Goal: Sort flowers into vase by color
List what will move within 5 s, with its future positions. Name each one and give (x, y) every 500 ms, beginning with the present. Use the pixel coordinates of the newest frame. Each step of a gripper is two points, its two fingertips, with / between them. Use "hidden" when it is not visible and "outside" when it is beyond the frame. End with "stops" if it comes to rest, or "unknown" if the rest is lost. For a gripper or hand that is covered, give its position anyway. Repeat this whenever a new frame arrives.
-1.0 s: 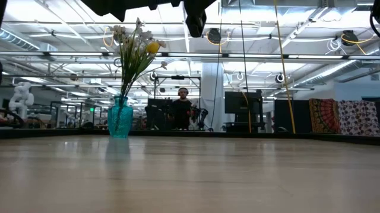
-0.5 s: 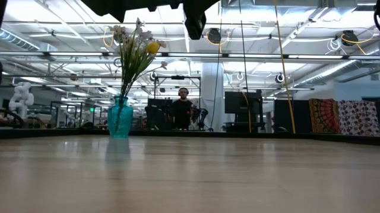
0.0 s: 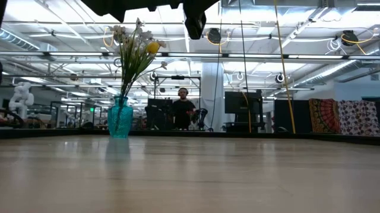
robot's left gripper: outside outside outside outside outside (217, 24)/(218, 11) (149, 41)/(146, 30) (116, 46)/(110, 36) (103, 40)/(97, 29) (97, 55)/(91, 45) (97, 56)/(91, 47)
robot's right gripper: outside outside outside outside outside (346, 32)/(346, 32) (311, 40)/(311, 40) (288, 46)/(288, 46) (284, 50)/(284, 50) stops

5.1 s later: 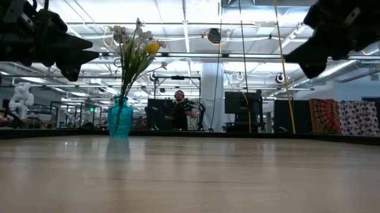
robot's right gripper: (285, 57)/(285, 57) (288, 64)/(288, 64) (296, 55)/(296, 55) (300, 53)/(300, 53) stops

